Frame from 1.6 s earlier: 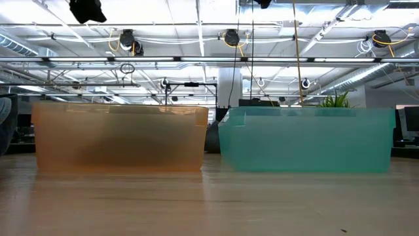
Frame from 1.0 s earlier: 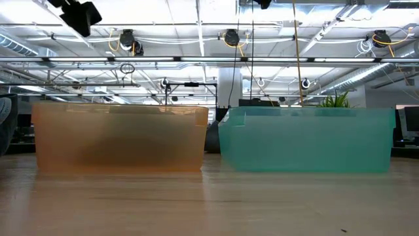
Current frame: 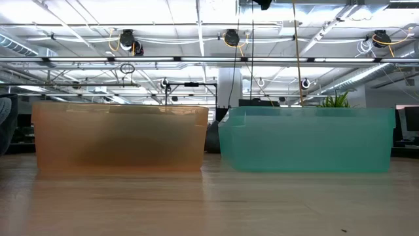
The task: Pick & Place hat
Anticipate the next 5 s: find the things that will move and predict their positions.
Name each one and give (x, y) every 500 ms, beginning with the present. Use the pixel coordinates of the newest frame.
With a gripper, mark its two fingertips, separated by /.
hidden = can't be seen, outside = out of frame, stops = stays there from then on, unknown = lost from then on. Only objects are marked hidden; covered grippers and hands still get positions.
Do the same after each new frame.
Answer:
dark blue baseball cap: (5, 123) (5, 123) (5, 123) (5, 123) (5, 123) (5, 123) (3, 123) (9, 124) hidden (1, 80) (26, 12)
robot's left gripper: outside outside outside (61, 31)/outside (40, 79)/outside (25, 113)/outside outside outside outside outside outside

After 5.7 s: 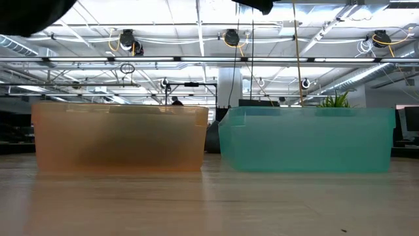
dark blue baseball cap: (31, 10) (76, 19) (104, 25) (117, 29) (122, 28) (136, 25) (157, 23) (179, 20) (192, 19) (198, 23) (202, 25)
robot's left gripper: outside outside outside (107, 7)/(107, 8) (109, 4)/(110, 4) outside outside outside outside outside outside
robot's right gripper: outside outside/(234, 4) outside outside/(238, 11) outside/(244, 11) outside/(244, 10) outside/(245, 6) outside/(246, 5) outside/(247, 9) stops

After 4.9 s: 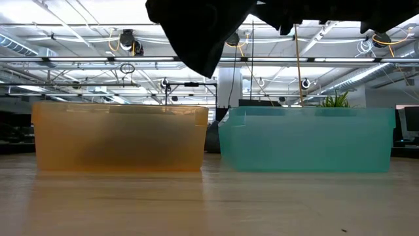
dark blue baseball cap: (202, 25) (204, 24) (206, 23) (208, 18) (209, 19) (216, 17) (217, 21) hidden hidden (212, 3) (213, 3)
robot's left gripper: outside outside outside outside outside outside outside outside outside (174, 14)/outside outside
robot's right gripper: outside/(247, 9) (247, 1)/(247, 7) (247, 13)/(247, 13) (249, 11)/(249, 11) (249, 12)/(249, 12) (256, 4)/(256, 4) (257, 4)/(257, 4) outside outside outside outside

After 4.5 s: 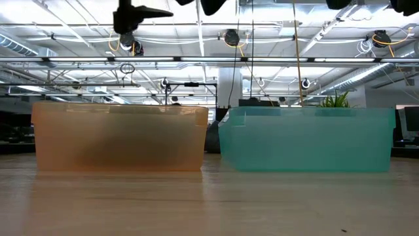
dark blue baseball cap: (212, 3) (213, 3) (208, 2) (201, 2) (181, 6) (152, 12) (140, 13) (145, 13) (136, 13) (124, 9) (127, 39)
robot's left gripper: (174, 14)/outside outside outside outside outside outside outside outside outside outside outside

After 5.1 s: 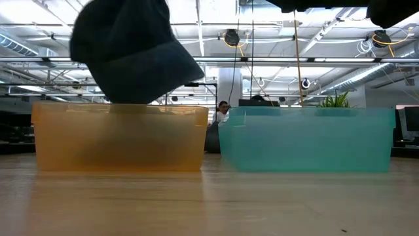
dark blue baseball cap: (128, 47) (141, 47) (135, 51) (134, 69) (145, 90) (148, 115) (148, 115) (148, 115) (148, 119) (149, 124) (149, 124)
robot's left gripper: outside (127, 5)/(126, 5) outside (130, 36)/(129, 36) (145, 66)/(142, 66) (160, 70)/(146, 70) (153, 70)/(137, 61) (144, 81)/(136, 77) (151, 106)/(151, 106) (146, 122)/(145, 122) (158, 107)/(154, 106)
robot's right gripper: outside (259, 0)/outside outside (258, 3)/(263, 2) (257, 7)/(261, 5) (256, 14)/(260, 12) stops

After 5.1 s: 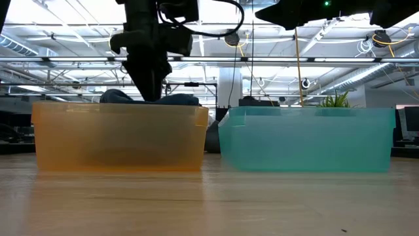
robot's left gripper: (156, 105)/(150, 102) (151, 92)/(142, 88) (155, 31)/(151, 22) outside (140, 20)/(146, 13) (139, 23)/(145, 14) (138, 27)/(145, 16) (137, 49)/(148, 43) (147, 64)/(161, 61) (147, 73)/(164, 70) (166, 73)/(181, 69)
robot's right gripper: (256, 15)/(260, 13) (259, 30)/(264, 29) (257, 47)/(262, 47) (256, 29)/(262, 34) (257, 30)/(262, 33) (256, 27)/(262, 31) (256, 28)/(262, 30) (258, 24)/(265, 27) (270, 13)/(275, 18) (272, 18)/(278, 22) (272, 19)/(278, 23)

